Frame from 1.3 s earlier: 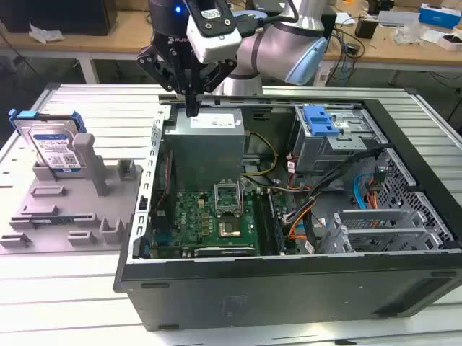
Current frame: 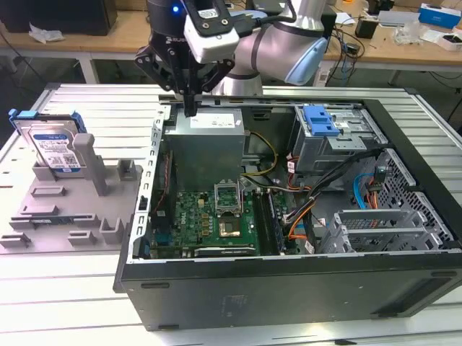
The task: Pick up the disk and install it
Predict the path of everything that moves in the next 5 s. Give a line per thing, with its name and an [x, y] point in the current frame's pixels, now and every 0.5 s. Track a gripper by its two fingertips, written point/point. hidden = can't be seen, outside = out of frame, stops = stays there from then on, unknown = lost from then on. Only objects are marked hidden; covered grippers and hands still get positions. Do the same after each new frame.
gripper: [190, 112]/[189, 112] [166, 108]/[165, 108] [148, 105]/[147, 105] [135, 102]/[134, 102] [120, 99]/[119, 99] [104, 95]/[104, 95] [92, 92]/[91, 92] [81, 89]/[81, 89] [70, 87]/[69, 87] [65, 86]/[64, 86] [64, 86]/[64, 86]

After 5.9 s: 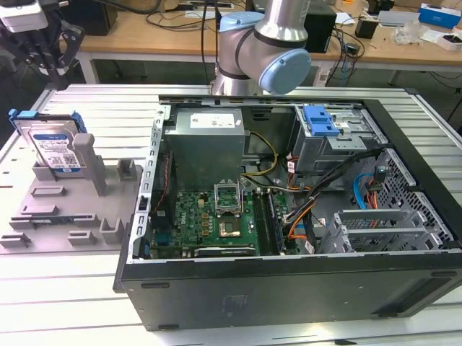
gripper: [63, 86]/[63, 86] [62, 86]/[62, 86] [62, 87]/[62, 87] [60, 87]/[60, 87] [64, 86]/[52, 88] [69, 84]/[44, 89] [69, 84]/[43, 90] [67, 83]/[43, 91] stops

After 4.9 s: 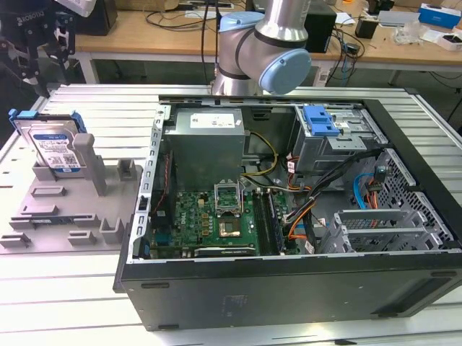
gripper: [63, 83]/[45, 94] [63, 84]/[47, 95] [64, 84]/[49, 96] [63, 85]/[50, 97] [62, 86]/[52, 98] [61, 86]/[54, 99] [62, 86]/[55, 98] [61, 87]/[54, 99] [57, 88]/[49, 100] [50, 88]/[41, 101] [41, 89]/[31, 102]

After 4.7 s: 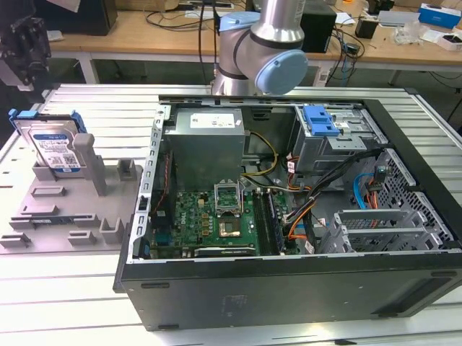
gripper: [46, 88]/[37, 101] [39, 90]/[30, 102] [36, 93]/[26, 106] [35, 96]/[25, 109] [35, 99]/[25, 111] [34, 100]/[24, 113] [33, 101]/[24, 114] [34, 103]/[24, 115] [34, 105]/[24, 118] [35, 108]/[25, 121] [36, 110]/[26, 123]

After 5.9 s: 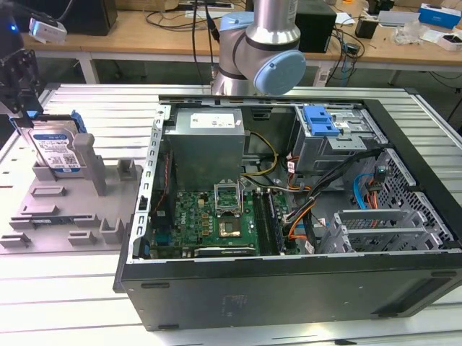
gripper: [37, 113]/[27, 126] [37, 115]/[28, 128] [37, 117]/[28, 130] [38, 117]/[29, 130] [38, 118]/[29, 131] [39, 119]/[30, 132] stops

